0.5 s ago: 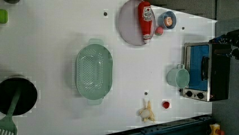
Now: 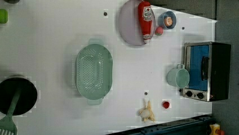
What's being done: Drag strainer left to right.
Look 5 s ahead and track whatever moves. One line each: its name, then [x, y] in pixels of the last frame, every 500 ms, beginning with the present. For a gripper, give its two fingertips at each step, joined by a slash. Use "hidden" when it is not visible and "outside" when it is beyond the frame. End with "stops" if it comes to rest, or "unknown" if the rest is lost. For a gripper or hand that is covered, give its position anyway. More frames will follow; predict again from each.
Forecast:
green oval strainer: [94, 72] [94, 72] [94, 72] [95, 72] [99, 72] [103, 72] [105, 70] [116, 70] [128, 70] [138, 70] [148, 70]
black robot gripper: outside outside outside [101, 75]/[109, 95] [102, 69]/[107, 87] [104, 64]/[106, 81] [106, 62]/[108, 79] [116, 62]/[117, 79] [126, 63]/[127, 80] [136, 64]/[137, 80] [146, 64]/[147, 80]

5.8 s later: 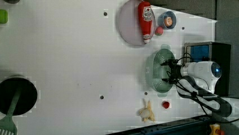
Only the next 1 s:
black robot gripper: [160, 65]/[162, 79] [184, 68]/[189, 84] [209, 72]/[217, 88]

